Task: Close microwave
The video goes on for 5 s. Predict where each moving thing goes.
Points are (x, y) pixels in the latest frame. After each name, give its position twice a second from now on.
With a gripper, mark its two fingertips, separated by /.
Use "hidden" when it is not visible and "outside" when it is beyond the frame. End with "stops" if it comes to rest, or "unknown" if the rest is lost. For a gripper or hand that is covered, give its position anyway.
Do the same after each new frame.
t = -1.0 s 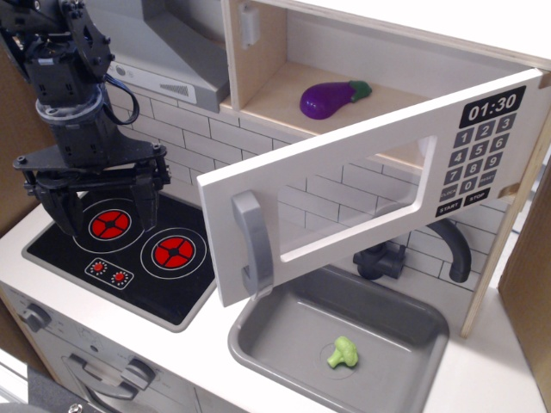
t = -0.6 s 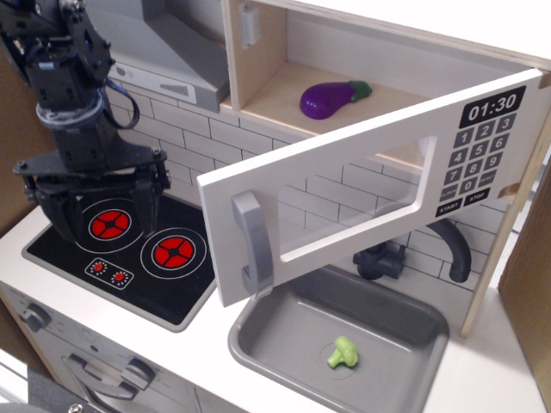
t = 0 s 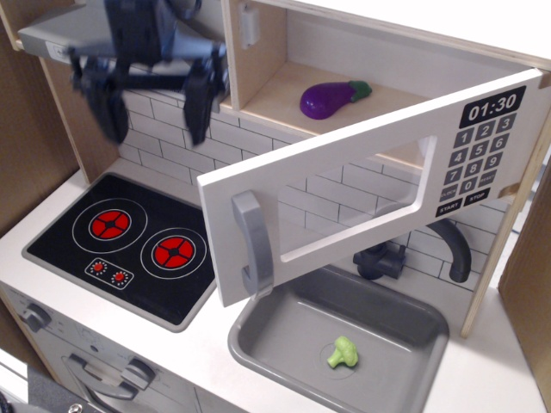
white microwave door: (377, 183) (377, 183) (377, 183) (373, 173) (366, 156) (366, 155) (366, 155) (365, 152) (362, 135) (363, 121) (366, 110)
black robot gripper: (117, 143)/(197, 144) (195, 109)/(275, 119) (255, 119)/(334, 140) (273, 124)/(348, 155) (247, 96)/(320, 123) (269, 100)/(353, 121) (330, 234)/(427, 239) (304, 278)/(386, 277) (267, 225)/(337, 228) (272, 176)/(338, 179) (279, 154)/(343, 156)

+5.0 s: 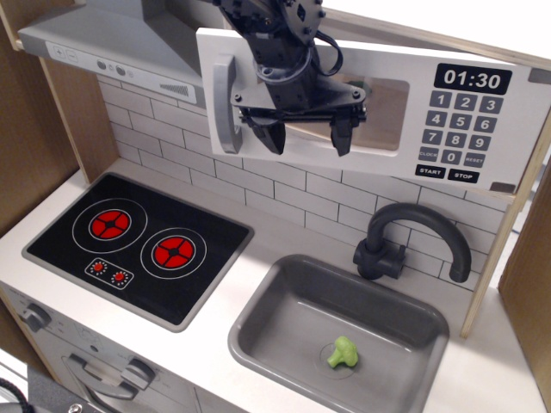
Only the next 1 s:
white microwave door: (366, 110) (370, 103) (375, 96)
black robot gripper: (279, 154)/(343, 156) (283, 144)/(345, 146) (288, 134)/(350, 134)

